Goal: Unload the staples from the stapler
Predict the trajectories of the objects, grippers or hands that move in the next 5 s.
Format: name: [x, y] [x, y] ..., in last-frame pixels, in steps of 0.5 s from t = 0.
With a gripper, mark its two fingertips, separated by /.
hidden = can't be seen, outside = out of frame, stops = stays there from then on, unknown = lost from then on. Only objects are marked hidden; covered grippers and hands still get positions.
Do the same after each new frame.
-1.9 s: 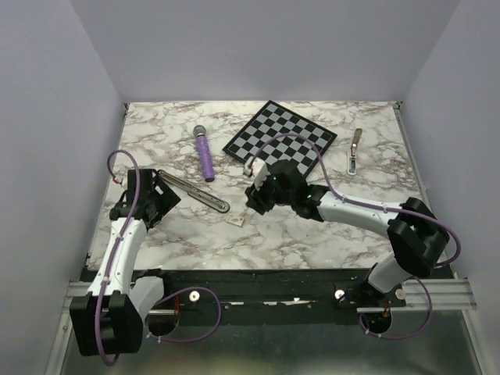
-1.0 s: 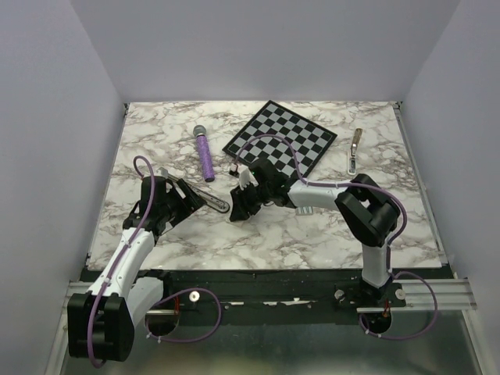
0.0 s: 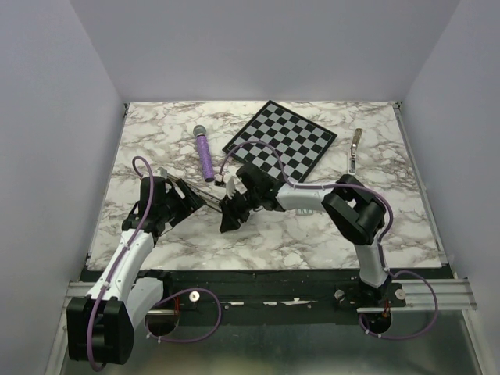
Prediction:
robot's right gripper: [221, 231]/[225, 223] [234, 199]/[242, 193] [303, 194]/[319, 191] [299, 205]/[301, 188] [303, 218]/[301, 201] [300, 214]/[299, 200] [301, 216]/[300, 203] [300, 215]/[299, 206] [291, 221]/[289, 213] [295, 220]/[292, 207] [296, 222]/[293, 210]

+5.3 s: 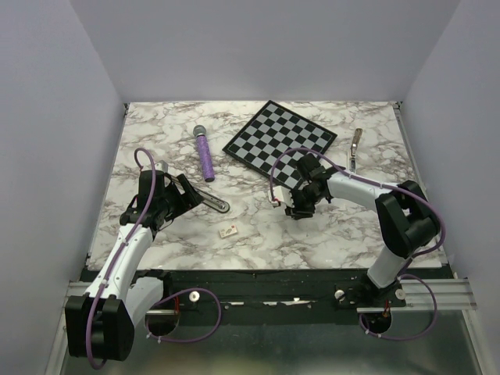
robot's left gripper: [184, 208]/[203, 198] [190, 214]/[206, 204] [203, 229]/[212, 221] [210, 229]/[216, 223] [214, 229]/[220, 224] [217, 232]/[221, 228] [218, 234]/[222, 230] [220, 232]/[222, 230] [221, 233]/[223, 232] [220, 234]/[223, 231] [215, 233]/[221, 229]
robot's right gripper: [295, 218]/[293, 211] [277, 225]/[275, 218] [255, 228]/[252, 221] [245, 232]/[243, 224] [241, 231]/[239, 223] stops

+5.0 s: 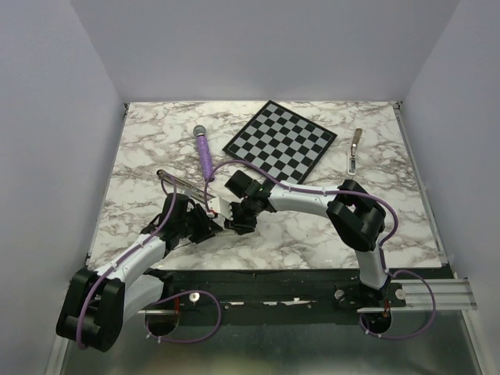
robot's right gripper: [239, 234]/[238, 226] [238, 234]/[238, 226] [237, 233]/[236, 226] [236, 234]/[235, 227] [235, 234]/[234, 227] [235, 237]/[233, 225] [237, 233]/[236, 218] [249, 227]/[255, 223] [244, 227]/[252, 225] [238, 227]/[245, 226] [232, 227]/[240, 227]

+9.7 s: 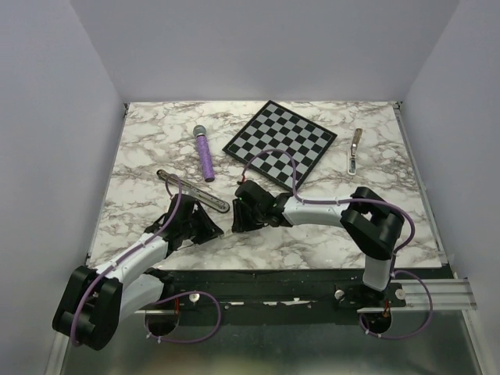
robot's left gripper: [218, 234]/[222, 231] [218, 234]/[222, 232] [219, 234]/[222, 231] [216, 231]/[221, 228] [216, 233]/[220, 230] [217, 232]/[219, 231] [217, 233]/[221, 231] [192, 216]/[209, 204] [165, 210]/[183, 193] stops
robot's right gripper: [234, 228]/[242, 227] [233, 225]/[240, 224] [234, 227]/[241, 226] [233, 226]/[240, 225] [231, 225]/[238, 223] [230, 227]/[235, 226] [228, 227]/[237, 225] [221, 222]/[243, 214] [216, 232]/[238, 221] stops

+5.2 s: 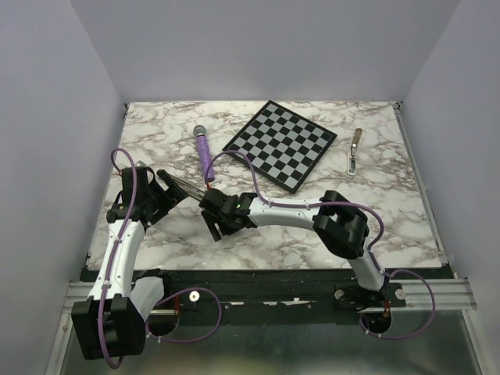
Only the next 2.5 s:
robot's left gripper: [168, 210]/[187, 194] [168, 210]/[187, 194] [168, 210]/[187, 195] [173, 204]/[192, 191] [186, 174]/[205, 173] [191, 171]/[210, 175]
robot's right gripper: [218, 235]/[237, 225] [220, 235]/[236, 227] [222, 234]/[235, 227] [225, 217]/[249, 206] [287, 175]/[313, 171] [300, 179]/[324, 175]

